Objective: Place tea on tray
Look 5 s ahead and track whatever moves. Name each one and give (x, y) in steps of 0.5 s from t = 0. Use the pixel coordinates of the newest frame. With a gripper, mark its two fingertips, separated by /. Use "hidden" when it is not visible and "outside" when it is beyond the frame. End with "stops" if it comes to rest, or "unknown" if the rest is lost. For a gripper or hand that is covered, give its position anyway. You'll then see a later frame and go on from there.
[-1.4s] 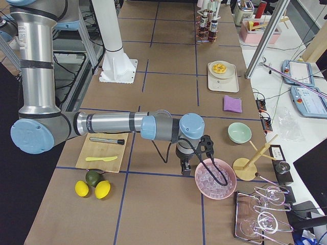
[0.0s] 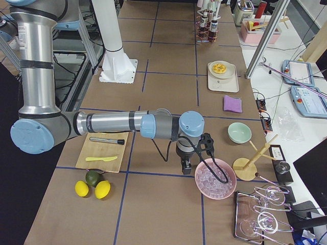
robot's left gripper: outside (195, 2)/(196, 7) (198, 5)/(200, 11) (203, 11)/(205, 16) (205, 13)/(206, 19) stops

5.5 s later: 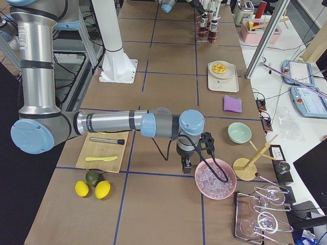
tea bottle with white cap: (203, 26) (203, 25) (203, 25) (203, 24) (203, 23) (202, 19) (200, 13) (199, 7) (197, 6) (196, 16) (194, 33)
robot's left gripper: (205, 15)/(205, 17) (205, 14)/(206, 17) (205, 14)/(206, 17) (206, 14)/(206, 16) (206, 12)/(206, 14) (207, 8)/(208, 10) (206, 3)/(206, 5) outside outside (199, 6)/(199, 7) (196, 21)/(196, 24)

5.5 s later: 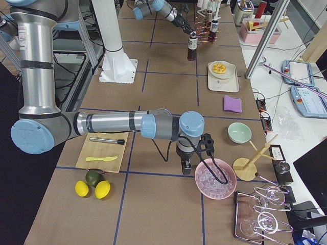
tea bottle with white cap: (192, 47) (190, 57) (189, 62) stops
robot's left gripper: (193, 37)/(193, 40) (190, 47)/(191, 50) (189, 51)/(189, 54) (188, 47)/(188, 54) (185, 34)/(185, 41) (185, 19)/(183, 26) outside/(183, 5) outside stops
robot's right gripper: (181, 153)/(184, 171) (181, 153)/(184, 171) (181, 153)/(184, 171) (181, 153)/(184, 171) (182, 152)/(185, 170) (183, 150)/(186, 168) (185, 145)/(189, 163) (192, 119)/(196, 135) (194, 79)/(196, 93) (191, 55)/(191, 66) (194, 42)/(193, 51)

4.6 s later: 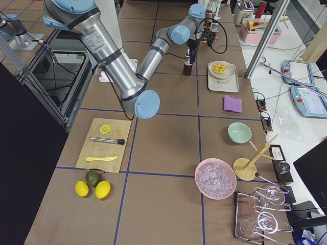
tea bottle with white cap: (188, 63) (188, 63) (188, 63) (188, 63) (188, 63) (188, 63) (190, 62) (200, 63) (211, 67) (215, 72) (219, 76)
robot's right gripper: (191, 51)/(191, 62) (194, 43)/(193, 51) (190, 47)/(190, 54) (190, 50)/(190, 54) (191, 50)/(191, 54) (190, 51)/(190, 55) (190, 50)/(191, 53) (203, 50)/(203, 53) (220, 58)/(221, 61) (223, 63)/(224, 66) (223, 63)/(224, 66)

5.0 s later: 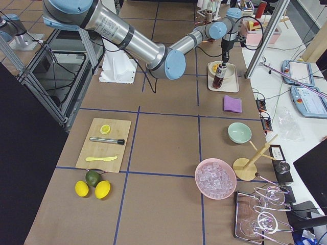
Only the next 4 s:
robot's right gripper: (223, 63)/(223, 66) (222, 62)/(223, 67) (225, 54)/(226, 63) (222, 68)/(225, 78) (205, 109)/(211, 123) (180, 147)/(183, 165) (171, 155)/(172, 174) stops

